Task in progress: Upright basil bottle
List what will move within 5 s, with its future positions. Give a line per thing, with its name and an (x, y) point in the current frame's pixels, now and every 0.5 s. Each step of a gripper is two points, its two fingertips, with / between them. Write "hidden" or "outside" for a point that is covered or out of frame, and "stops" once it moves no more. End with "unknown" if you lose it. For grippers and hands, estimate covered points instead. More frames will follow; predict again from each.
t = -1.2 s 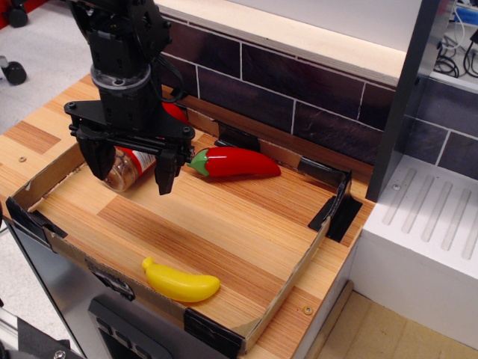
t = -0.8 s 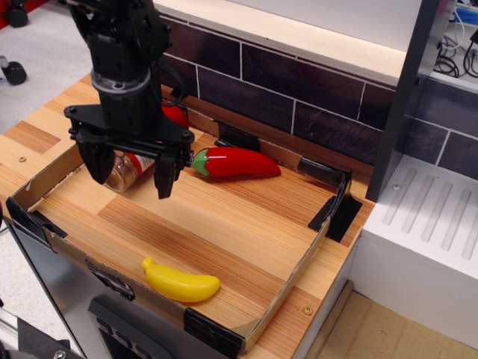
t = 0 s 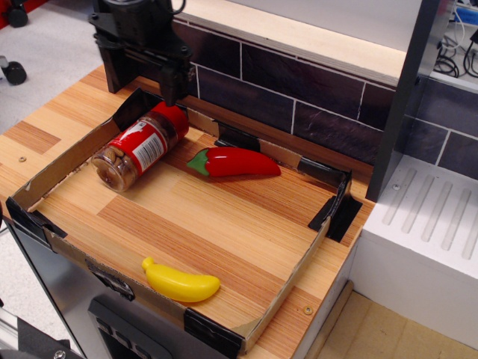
spice bottle with red cap and label: (141, 147) (141, 147) (139, 146) (136, 144) (140, 147) (139, 145) (130, 133) (121, 121) (121, 117) (123, 119) (124, 121)
black robot gripper: (114, 89)/(170, 105) (139, 95)/(187, 113) (144, 107)/(189, 125) (141, 114)/(186, 133) (145, 122)/(187, 142) (144, 119)/(185, 139) (126, 100)/(169, 121) (108, 80)/(153, 103) (99, 70)/(146, 93) (100, 60)/(149, 82) (101, 50)/(151, 70)

